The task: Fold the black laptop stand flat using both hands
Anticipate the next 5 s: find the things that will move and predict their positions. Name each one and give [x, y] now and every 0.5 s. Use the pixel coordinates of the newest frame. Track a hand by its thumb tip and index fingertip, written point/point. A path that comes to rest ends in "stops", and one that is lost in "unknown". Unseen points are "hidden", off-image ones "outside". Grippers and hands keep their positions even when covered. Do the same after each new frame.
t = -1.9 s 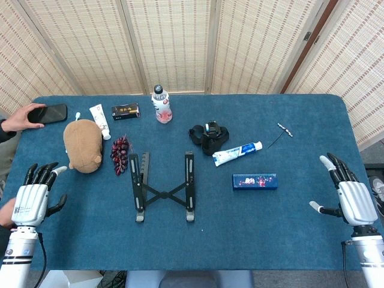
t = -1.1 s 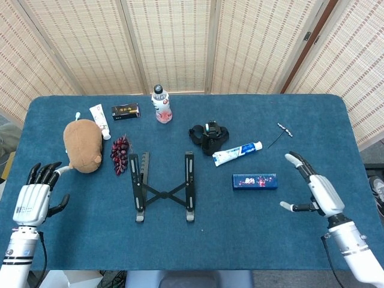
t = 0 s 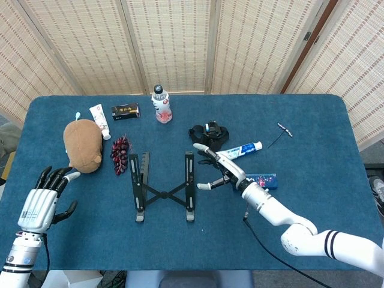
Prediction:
left robot hand: [76, 202]/[79, 174] [75, 202]/[79, 175] [91, 209]/[98, 182] [107, 214]/[118, 188] [118, 219]/[132, 194] [126, 224]/[140, 201] [130, 226]/[144, 204] [127, 226]/[140, 204] [115, 218]/[127, 195] [96, 212]/[105, 188] [91, 214]/[99, 189]
right robot hand: [197, 185]/[194, 145] [188, 199]/[178, 157] [209, 235]/[187, 185] [215, 246]/[191, 195] [221, 253]/[195, 197] [226, 251]/[201, 193] [229, 249]/[205, 190] [229, 247]/[206, 189] [230, 234]/[212, 178] [220, 226]/[202, 177] [198, 227]/[178, 183]

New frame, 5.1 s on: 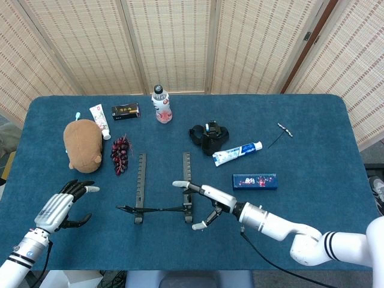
black folding laptop stand: [160, 194] [160, 194] [162, 194] [163, 194] [163, 194] [163, 192] [167, 189] stops
left robot hand: [91, 214]/[98, 189] [91, 217]/[100, 192] [92, 218]/[101, 192] [91, 217]/[99, 191] [88, 215]/[96, 190] [87, 213]/[96, 188] [94, 209]/[104, 184] [116, 199]/[130, 176] [134, 187]/[150, 165] [136, 182]/[153, 154] [140, 178]/[157, 151]
right robot hand: [193, 227]/[173, 184] [189, 232]/[171, 192] [191, 232]/[175, 193] [192, 226]/[177, 187] [189, 218]/[177, 176] [192, 204]/[186, 162] [205, 191]/[203, 150] [211, 209]/[187, 172] [213, 220]/[181, 194] [211, 215]/[179, 193] [201, 212]/[171, 193]

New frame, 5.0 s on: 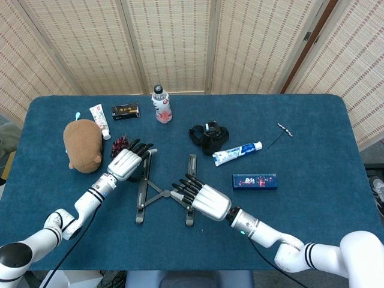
left robot hand: [140, 178]/[157, 151] [142, 176]/[156, 149] [143, 176]/[156, 149] [141, 177]/[155, 149] [139, 177]/[153, 147] [139, 175]/[155, 147] [138, 174]/[155, 148] [140, 177]/[157, 152] [145, 183]/[162, 157] [142, 186]/[158, 156] [121, 175]/[132, 140]
right robot hand: [201, 212]/[171, 193] [197, 210]/[167, 191] [195, 209]/[165, 191] [193, 209]/[162, 191] [192, 209]/[161, 191] [189, 209]/[159, 191] [187, 208]/[158, 189] [185, 206]/[156, 185] [180, 204]/[150, 184] [182, 206]/[151, 186] [188, 211]/[153, 194]

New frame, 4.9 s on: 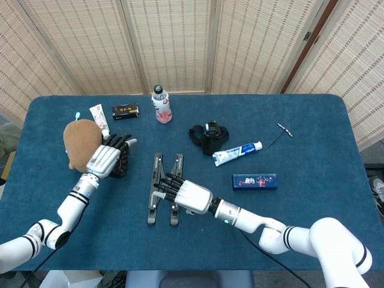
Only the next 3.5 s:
left robot hand: [124, 175]/[136, 140] [109, 174]/[117, 137] [100, 172]/[107, 136] [98, 172]/[102, 136] [95, 172]/[99, 136] [94, 173]/[98, 136] [96, 173]/[100, 137] [99, 174]/[103, 138]
right robot hand: [187, 212]/[153, 193] [190, 210]/[153, 196] [183, 206]/[146, 197] [182, 205]/[146, 197] [179, 206]/[143, 198] [173, 205]/[145, 198] [175, 206]/[149, 199] [185, 201]/[154, 188]

